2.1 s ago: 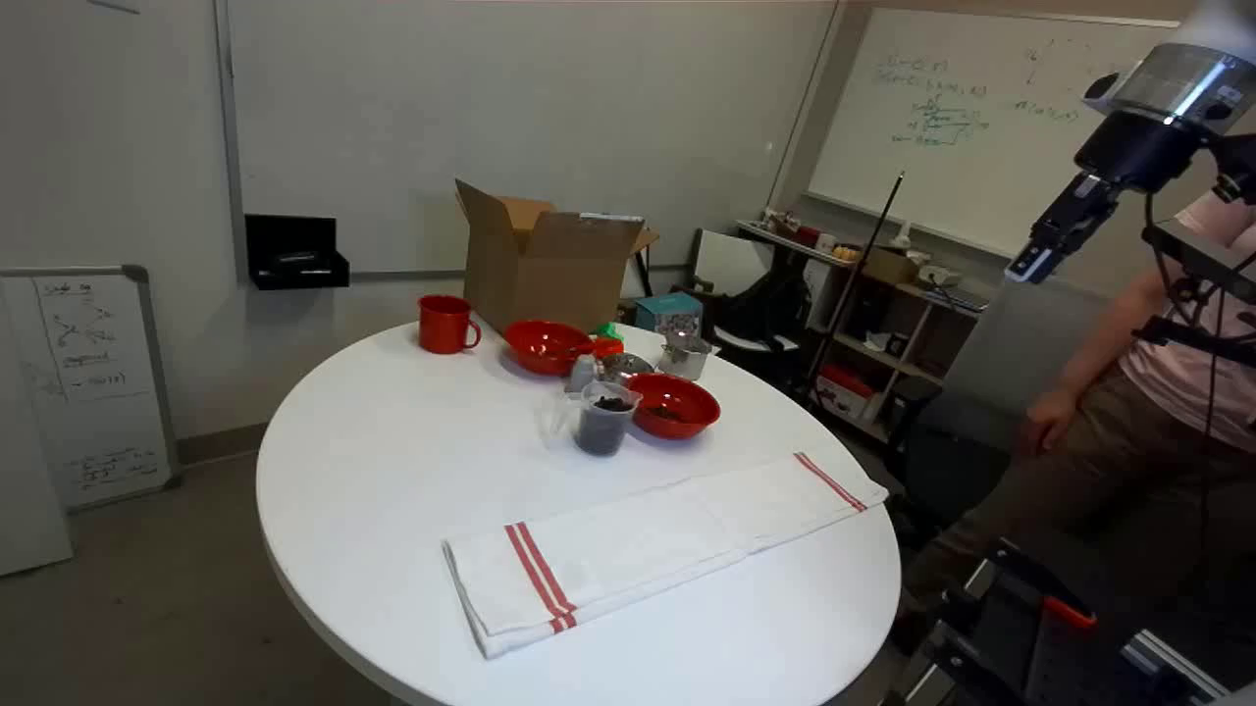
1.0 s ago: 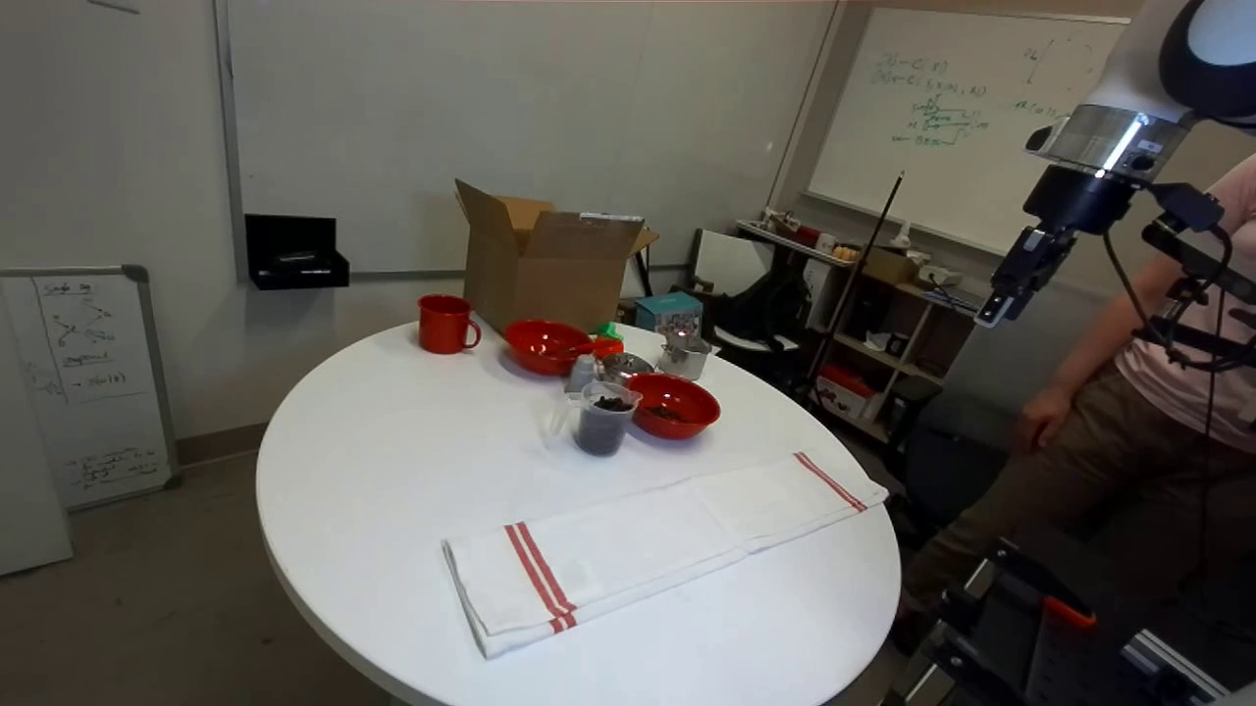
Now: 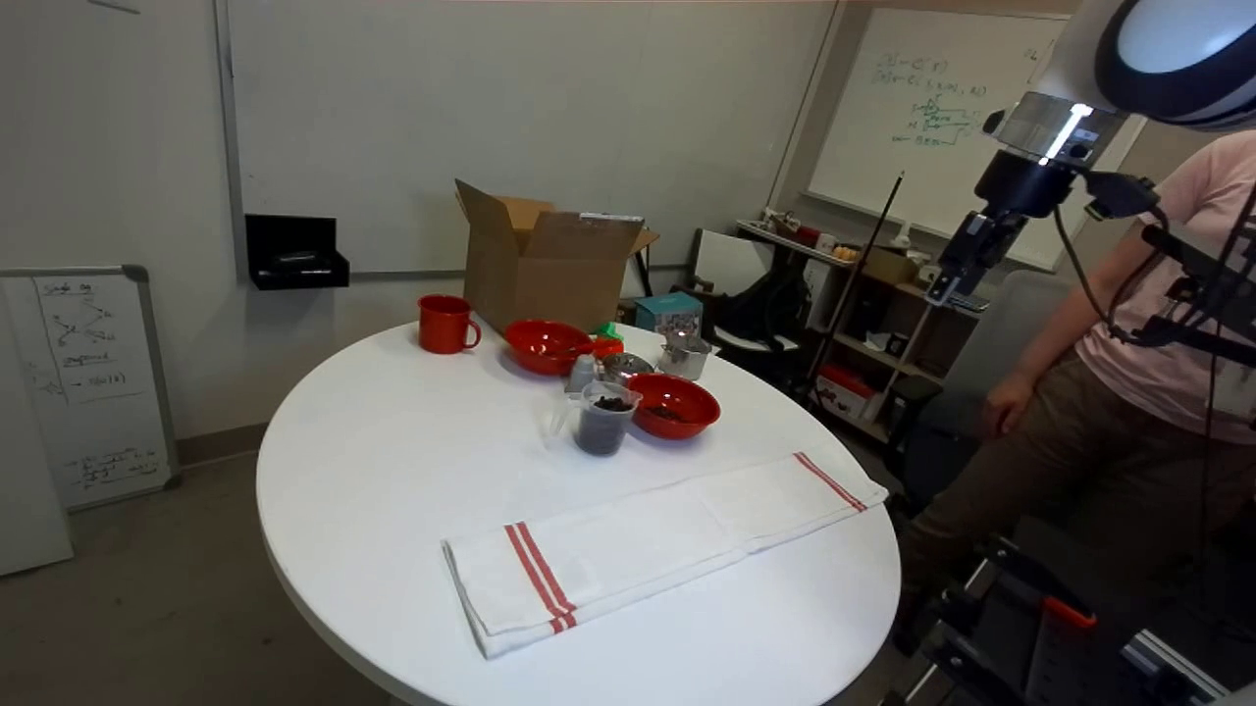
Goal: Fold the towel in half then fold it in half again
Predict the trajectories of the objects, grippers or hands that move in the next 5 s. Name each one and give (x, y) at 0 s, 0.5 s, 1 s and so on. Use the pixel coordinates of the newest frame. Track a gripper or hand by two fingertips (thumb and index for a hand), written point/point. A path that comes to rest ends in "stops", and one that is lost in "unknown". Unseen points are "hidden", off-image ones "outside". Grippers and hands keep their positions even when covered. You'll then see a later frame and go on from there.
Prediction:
white towel with red stripes: (657, 543) (657, 543) (657, 543) (657, 543) (657, 543) (657, 543) (657, 543) (657, 543) (660, 542) (672, 534) (692, 519)
human hand on the left: (1005, 431)/(987, 433) (952, 409)/(935, 414) (966, 419)/(948, 423) (1001, 436)/(983, 441) (1027, 442)/(1009, 449) (1030, 426)/(1012, 433) (1028, 428)/(1010, 434) stops
gripper: (959, 292)/(933, 302) (894, 318)/(853, 326) (924, 395)/(879, 403) (928, 408)/(882, 414) (906, 432)/(863, 436) (908, 464)/(869, 468) (896, 472)/(858, 475) (887, 482)/(858, 484) (868, 482)/(862, 482) (864, 464)/(862, 464) (874, 410)/(872, 410)

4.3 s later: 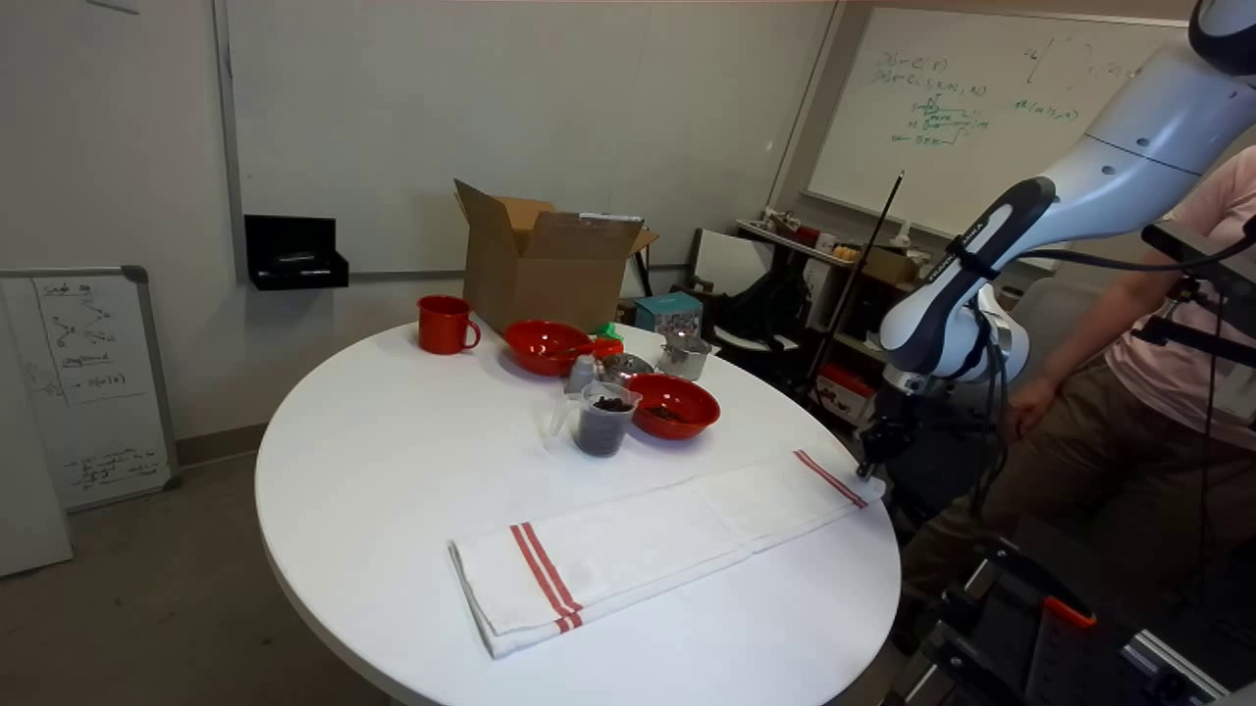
white towel with red stripes: (663, 541) (683, 526) (702, 511) (726, 491) (778, 447) (772, 445) (761, 449) (760, 451) (755, 453) (743, 462) (728, 474)
gripper: (864, 479)/(862, 479) (869, 432)/(868, 432) (877, 388)/(875, 388) (877, 345)/(876, 345) (903, 309)/(902, 309) (863, 304)/(862, 305) (827, 309)/(826, 310) (830, 322)/(828, 322) (825, 326)/(824, 326) (798, 358)/(796, 358) (752, 386)/(751, 387)

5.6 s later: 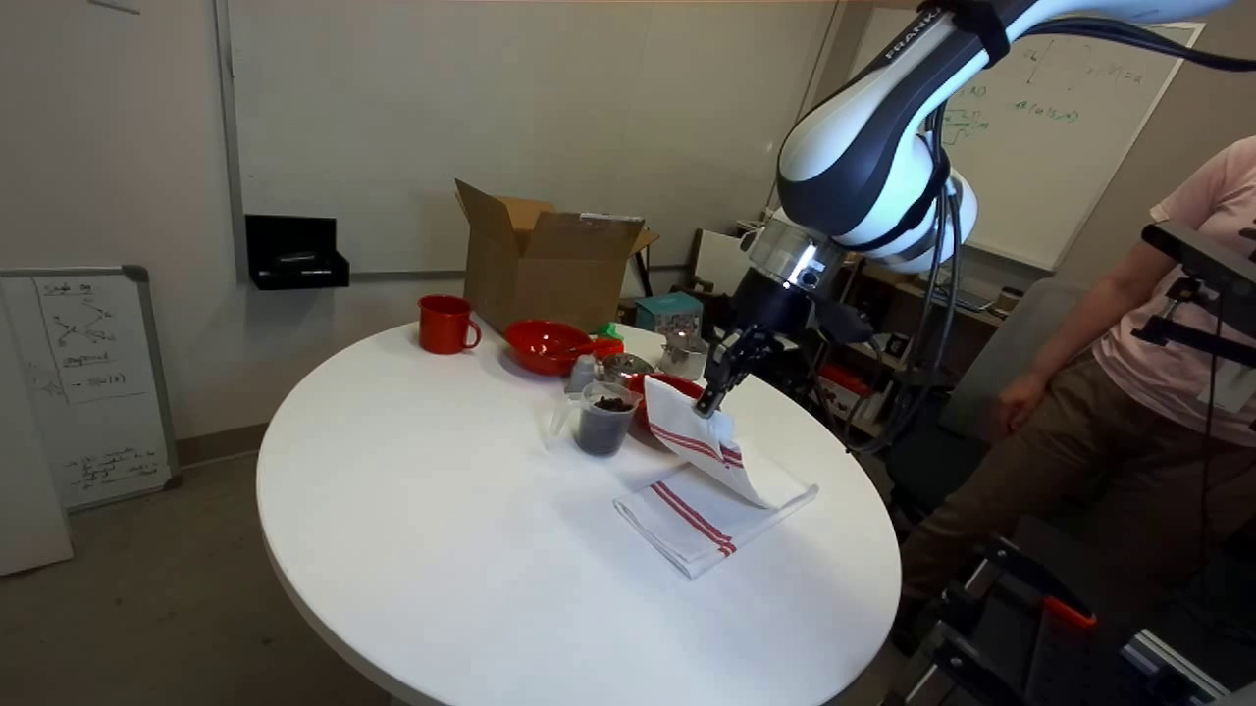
white towel with red stripes: (710, 488) (712, 496) (714, 503) (714, 506) (714, 506) (714, 506) (712, 507) (710, 507) (709, 508) (722, 505) (744, 499)
human hand on the left: (1011, 428)/(993, 433) (1011, 427)/(993, 433) (1011, 426)/(993, 432) (1013, 388)/(993, 394) (1017, 390)/(999, 398) (1000, 372)/(981, 380) (1007, 364)/(992, 381) (1015, 357)/(1005, 384) (1024, 353)/(1019, 388) (1034, 370)/(1027, 399) (1027, 385)/(1014, 403)
gripper: (701, 414)/(700, 414) (717, 449)/(709, 453) (736, 448)/(718, 461) (773, 442)/(750, 459) (829, 456)/(801, 472) (819, 447)/(789, 461) (807, 458)/(777, 471) (794, 481)/(777, 488) (786, 485)/(785, 486) (793, 485)/(792, 486) (827, 473)/(826, 473)

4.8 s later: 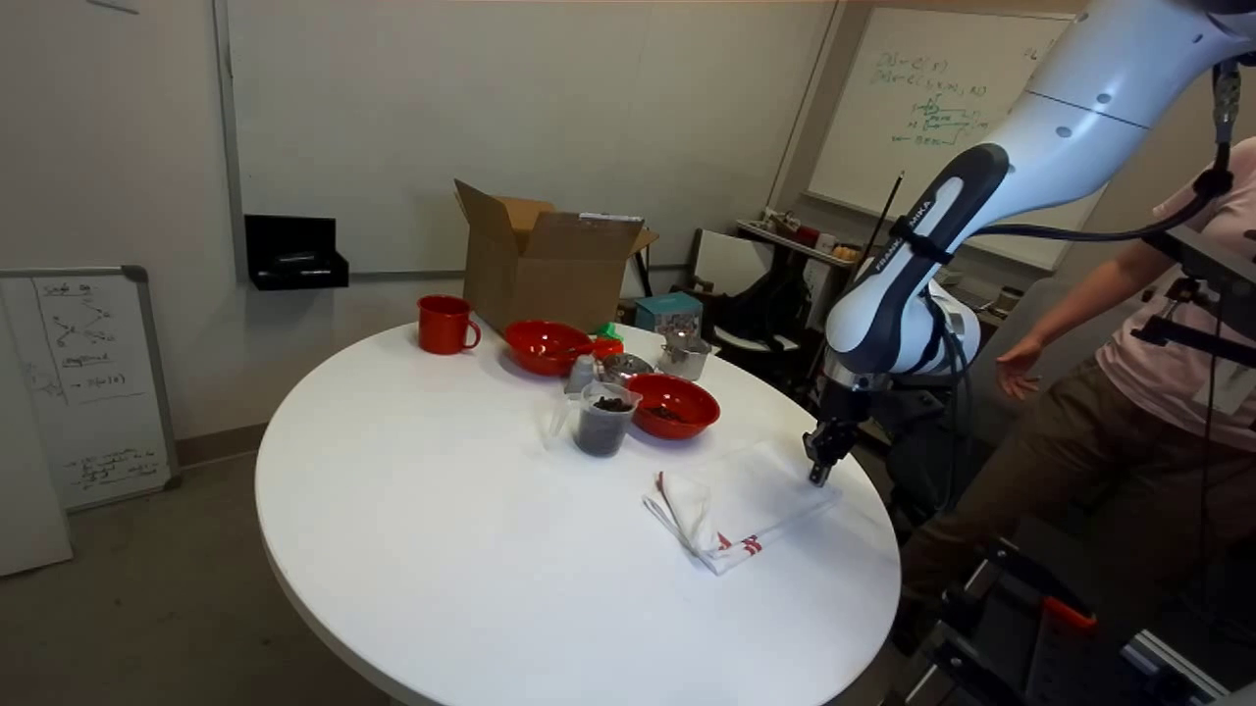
white towel with red stripes: (738, 504) (753, 491) (760, 477) (772, 472) (767, 489) stops
human hand on the left: (1032, 382)/(1018, 400) (1019, 390)/(1008, 407) (984, 368)/(989, 397) (972, 363)/(983, 400) stops
gripper: (816, 483)/(815, 484) (818, 447)/(817, 448) (819, 420)/(818, 420) (833, 403)/(831, 405) (836, 400)/(822, 416) (809, 397)/(786, 421) (791, 421)/(764, 443) (789, 447)/(751, 459) (783, 480)/(732, 478) (770, 484)/(719, 479) (757, 511)/(715, 507)

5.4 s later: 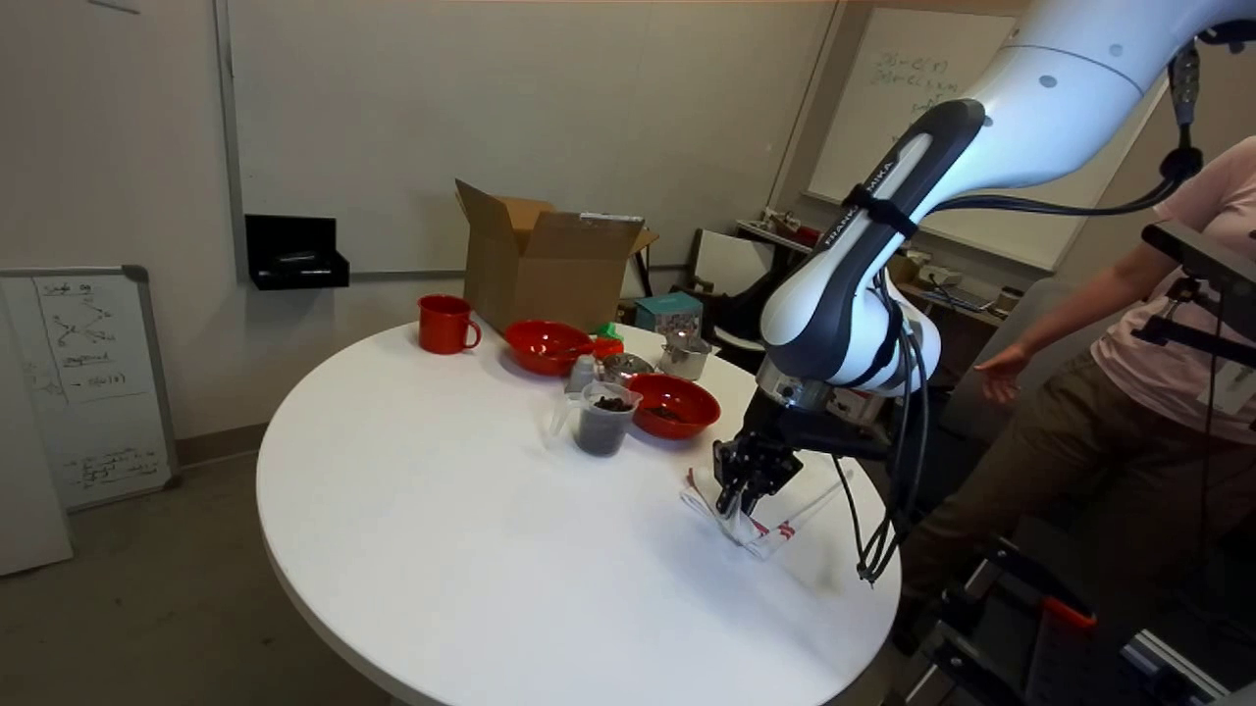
white towel with red stripes: (765, 492) (765, 492) (768, 486) (780, 472) (792, 455) (783, 459) (766, 478) (760, 490) (760, 494) (762, 489) (769, 483)
human hand on the left: (975, 369)/(985, 400) (976, 367)/(989, 398) (985, 348)/(1001, 382) (1023, 337)/(1036, 373) (1077, 346)/(1088, 376) (1113, 352)/(1125, 376) (1136, 351)/(1143, 372) (1125, 345)/(1133, 367) (1107, 284)/(1140, 347) (1146, 313)/(1175, 333) (1187, 250)/(1213, 269)
gripper: (737, 517)/(719, 515) (735, 501)/(733, 501) (776, 472)/(774, 472) (834, 423)/(833, 423) (873, 375)/(873, 376) (823, 390)/(823, 391) (763, 439)/(763, 440) (764, 470)/(765, 471) (774, 477)/(775, 478) (787, 461)/(788, 462) (811, 449)/(812, 450)

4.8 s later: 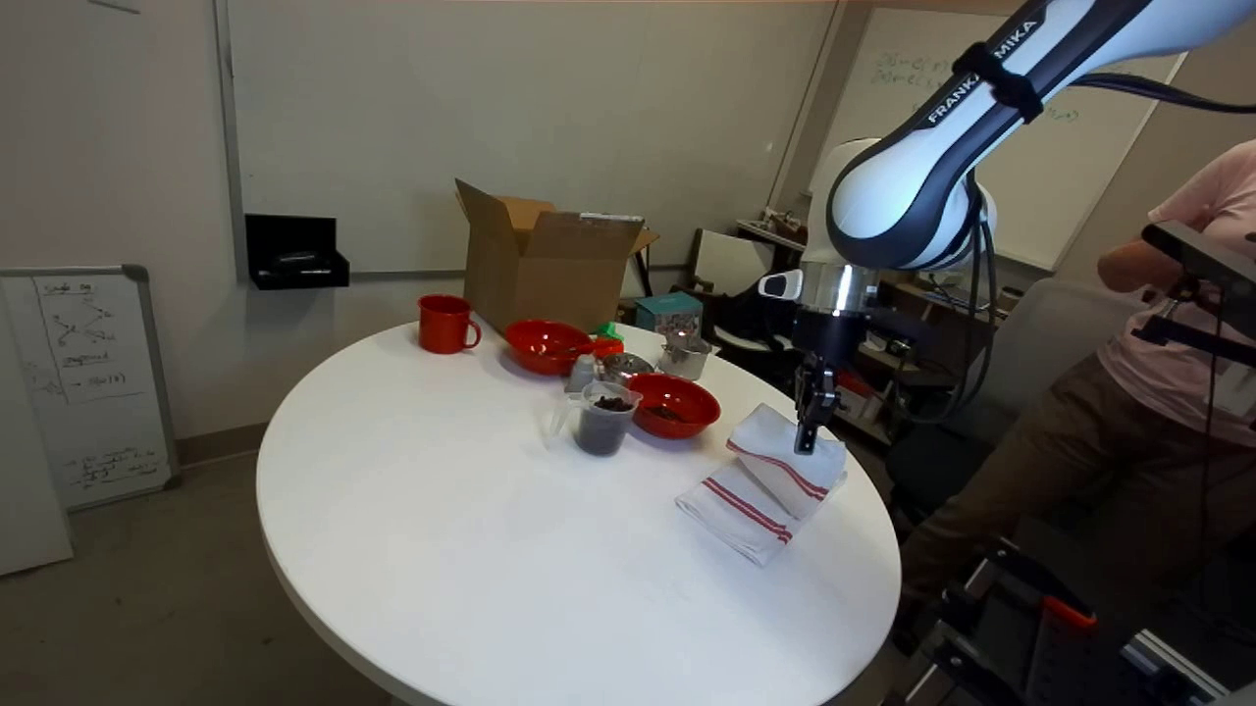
white towel with red stripes: (767, 482) (771, 484) (759, 491) (755, 506) (756, 516) (756, 516) (756, 516) (756, 516) (758, 515) (763, 512) (767, 510)
human hand on the left: (1170, 284)/(1191, 296) (1214, 198)/(1245, 228) (1224, 229)/(1250, 252) (1222, 219)/(1250, 245) (1213, 192)/(1250, 222) (1201, 182)/(1250, 209) (1218, 189)/(1251, 221) (1232, 200)/(1252, 237) (1227, 200)/(1252, 237) outside outside
gripper: (801, 452)/(801, 453) (813, 452)/(813, 453) (780, 459)/(781, 460) (759, 454)/(763, 461) (753, 439)/(764, 457) (757, 422)/(754, 441) (802, 434)/(787, 453) (840, 454)/(818, 474) (835, 473)/(810, 491) (850, 487)/(822, 501) (849, 474)/(822, 488)

